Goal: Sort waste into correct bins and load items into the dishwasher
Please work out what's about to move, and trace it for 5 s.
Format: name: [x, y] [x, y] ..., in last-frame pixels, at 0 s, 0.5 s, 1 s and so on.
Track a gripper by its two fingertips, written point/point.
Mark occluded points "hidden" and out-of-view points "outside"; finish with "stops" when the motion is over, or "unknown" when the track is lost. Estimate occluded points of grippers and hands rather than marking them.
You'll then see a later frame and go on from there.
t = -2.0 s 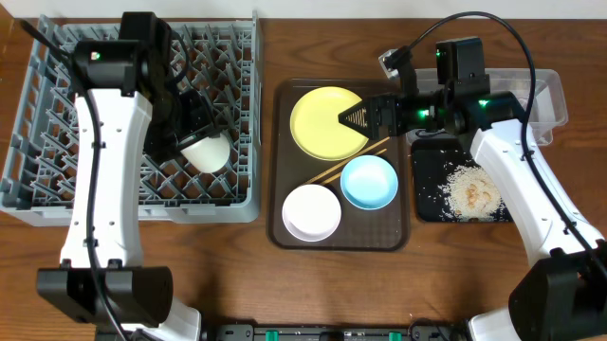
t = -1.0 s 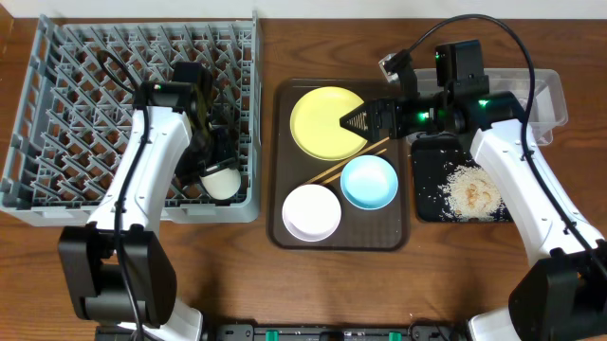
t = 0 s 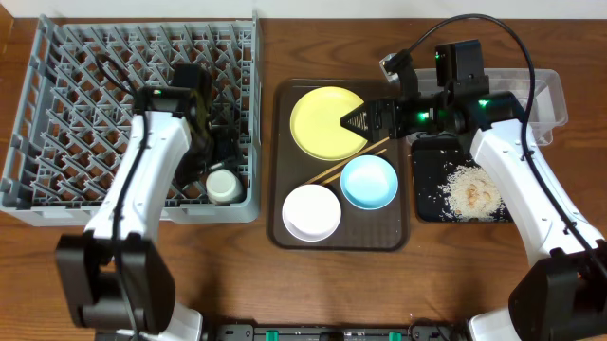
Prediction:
pale pink bowl: [311, 212] [311, 212] [311, 212] [311, 212] [311, 212] [319, 209] [305, 172] [273, 120] [217, 56] [199, 33] [197, 37]
robot's left gripper: [204, 168]/[238, 155] [232, 154]/[271, 150] [265, 187]/[301, 184] [279, 188]/[306, 193] [288, 198]/[304, 203] [299, 202]/[304, 204] [293, 208]/[294, 208] [255, 111]/[256, 111] [199, 53]/[201, 53] [187, 32]/[188, 32] [186, 35]/[188, 35]
robot's right gripper: [342, 121]/[370, 114] [337, 127]/[367, 119] [351, 115]/[386, 108] [466, 89]/[529, 89] [466, 103]/[529, 106] [464, 119]/[526, 122] stops

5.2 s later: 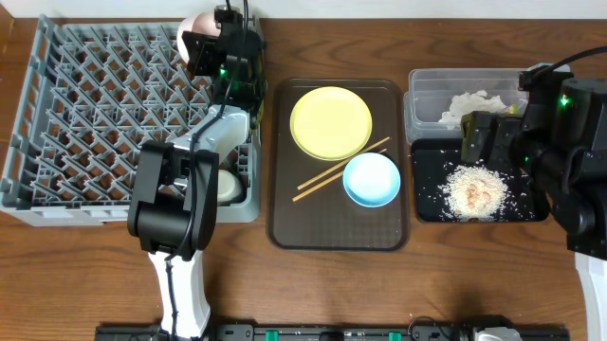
pale pink bowl: [199, 38] [212, 42] [219, 53] [226, 73] [224, 83] stops
light blue bowl: [372, 180] [372, 180] [372, 180] [372, 180] [372, 180] [372, 180] [372, 180] [372, 180] [372, 180] [372, 164] [310, 127]
robot's left gripper: [187, 36]/[188, 36] [201, 44]/[202, 44] [215, 49]/[218, 50] [223, 57]/[250, 64] [237, 57]/[273, 67] [303, 135]/[335, 138] [332, 178]/[355, 176] [348, 188]/[363, 186] [351, 188]/[353, 187] [356, 177]/[357, 177] [289, 127]/[291, 127]

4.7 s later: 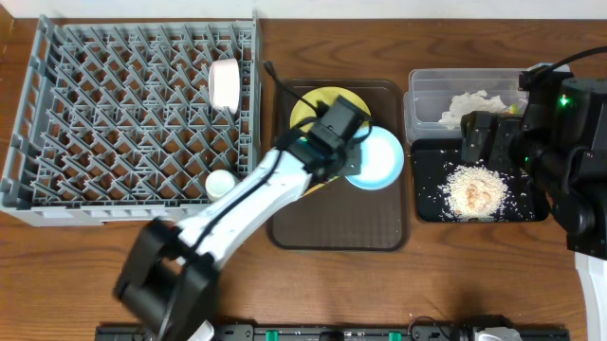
light blue bowl: [373, 158] [268, 106] [224, 106] [180, 105] [187, 111] [194, 117] [199, 117] [202, 115] [201, 113] [198, 113] [208, 117]
robot's left gripper: [349, 156]/[351, 156] [240, 108]/[241, 108] [170, 88]/[172, 88] [167, 108]/[168, 108] [177, 113]/[178, 113] [181, 122]/[182, 122] [188, 122]/[189, 122] [187, 123]/[188, 123] [189, 114]/[190, 114] [183, 114]/[184, 114] [191, 116]/[192, 116]

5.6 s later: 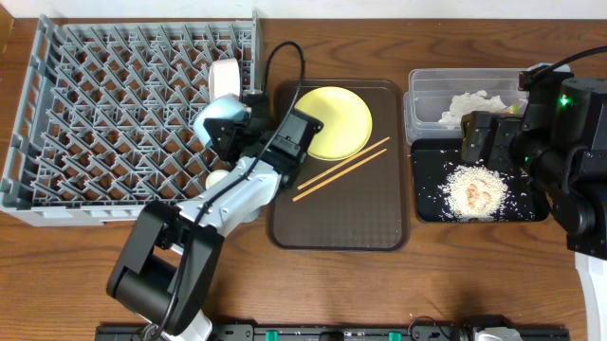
white cup: [224, 187] [229, 177] [230, 175] hidden hidden hidden hidden hidden hidden hidden hidden
light blue bowl: [219, 121] [227, 129] [227, 126] [227, 126] [226, 130] [226, 134] [226, 140] stops
robot's left gripper: [212, 123]/[218, 124] [221, 133]/[240, 136] [239, 128]/[270, 132] [262, 164]/[291, 166] [264, 179]/[290, 181] [257, 191]/[283, 192] [253, 200]/[280, 201] [276, 154]/[316, 161] [299, 157]/[331, 179] [309, 157]/[336, 179] [318, 162]/[336, 182]

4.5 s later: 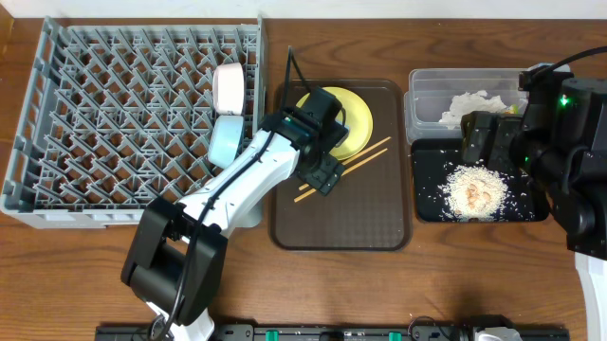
yellow plate: [332, 123] [332, 123] [332, 123] [332, 123] [332, 123] [332, 123] [332, 123] [332, 123] [333, 123] [340, 125] [358, 137]
wooden chopstick: [345, 163] [345, 163] [345, 163] [344, 163] [345, 164] [345, 164] [345, 164] [345, 164] [345, 164] [346, 168] [348, 185]
wooden chopstick: [341, 175] [341, 175] [341, 175] [341, 175] [341, 175] [341, 175] [341, 175] [341, 175] [341, 175] [343, 180] [349, 198]
robot's left gripper: [309, 157]/[336, 179] [318, 162]/[336, 182] [316, 170]/[330, 186] [306, 188]/[320, 205] [320, 177]/[336, 192] [316, 128]/[340, 132] [301, 139]/[322, 133] [303, 145]/[322, 139] [311, 150]/[329, 143] [320, 153]/[324, 151] [321, 150]/[322, 150]

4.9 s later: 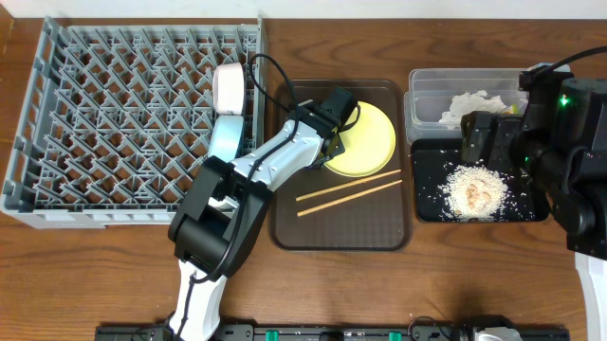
yellow plate: [356, 138] [366, 133] [363, 128] [357, 105] [299, 68] [230, 51] [192, 56] [170, 64] [163, 71] [163, 85] [161, 101]
robot's left gripper: [320, 151]/[322, 151] [331, 146]/[333, 145] [329, 139]/[330, 138] [321, 116]/[322, 116] [262, 70]/[264, 69] [183, 61]/[185, 61] [139, 57]/[141, 56] [128, 57]/[129, 57] [128, 62]/[129, 62] [120, 62]/[131, 61] [127, 64]/[144, 63]

